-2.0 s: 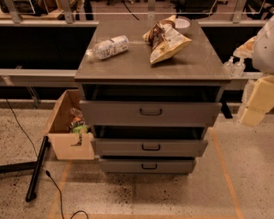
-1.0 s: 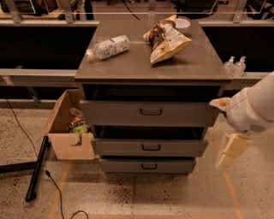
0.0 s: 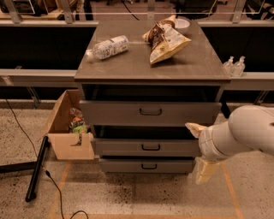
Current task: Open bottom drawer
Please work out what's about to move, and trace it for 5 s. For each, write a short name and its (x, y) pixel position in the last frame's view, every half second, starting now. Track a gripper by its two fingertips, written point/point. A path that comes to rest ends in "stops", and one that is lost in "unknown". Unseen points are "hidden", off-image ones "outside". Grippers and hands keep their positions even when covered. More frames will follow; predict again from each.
robot gripper: (186, 124)/(199, 183) (185, 128)/(197, 186) (185, 138)/(192, 193) (179, 148)/(185, 197) (173, 154)/(179, 198) (171, 161)/(177, 202) (171, 163)/(176, 203) (173, 168)/(177, 206) (175, 168)/(178, 204) (174, 163)/(178, 198) (172, 158)/(177, 192)

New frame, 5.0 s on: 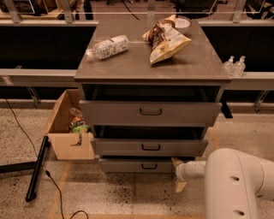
gray drawer with black handle: (148, 163) (148, 163) (148, 163) (148, 164) (148, 166) (148, 167) (148, 169) stops
robot gripper: (172, 158)/(177, 192) (171, 157)/(177, 188) (172, 157)/(177, 184) (173, 158)/(177, 180) (173, 161)/(175, 177) (173, 164)/(174, 175) (174, 167)/(175, 179) (175, 168)/(177, 182) (176, 168)/(178, 186) (176, 171)/(178, 185) (177, 173)/(178, 179)

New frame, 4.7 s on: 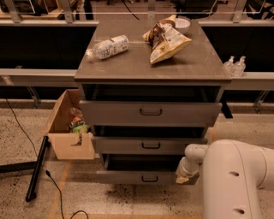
gray drawer with black handle: (148, 170) (148, 170) (148, 170) (148, 170) (148, 170) (148, 170) (148, 170) (148, 170) (148, 171) (148, 174) (148, 177)
robot gripper: (176, 173)/(178, 182) (177, 172)/(178, 177) (178, 171)/(179, 173) (175, 168)/(176, 171) (173, 166)/(174, 169) (172, 165)/(173, 168) (172, 165)/(173, 167) (172, 165)/(173, 168) (172, 168)/(173, 170) (173, 174)/(174, 177) (173, 180)/(175, 184)

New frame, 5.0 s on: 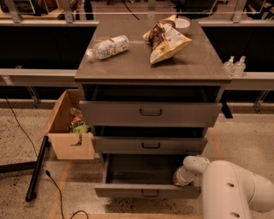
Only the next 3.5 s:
gray drawer with black handle: (148, 177) (148, 180) (149, 184) (149, 186) stops
robot gripper: (173, 180)/(175, 184) (170, 188)/(172, 191) (166, 196)/(169, 199) (165, 199)/(168, 203) (165, 201)/(167, 204) (172, 194)/(174, 197) (182, 186)/(184, 189) (188, 180)/(190, 183)

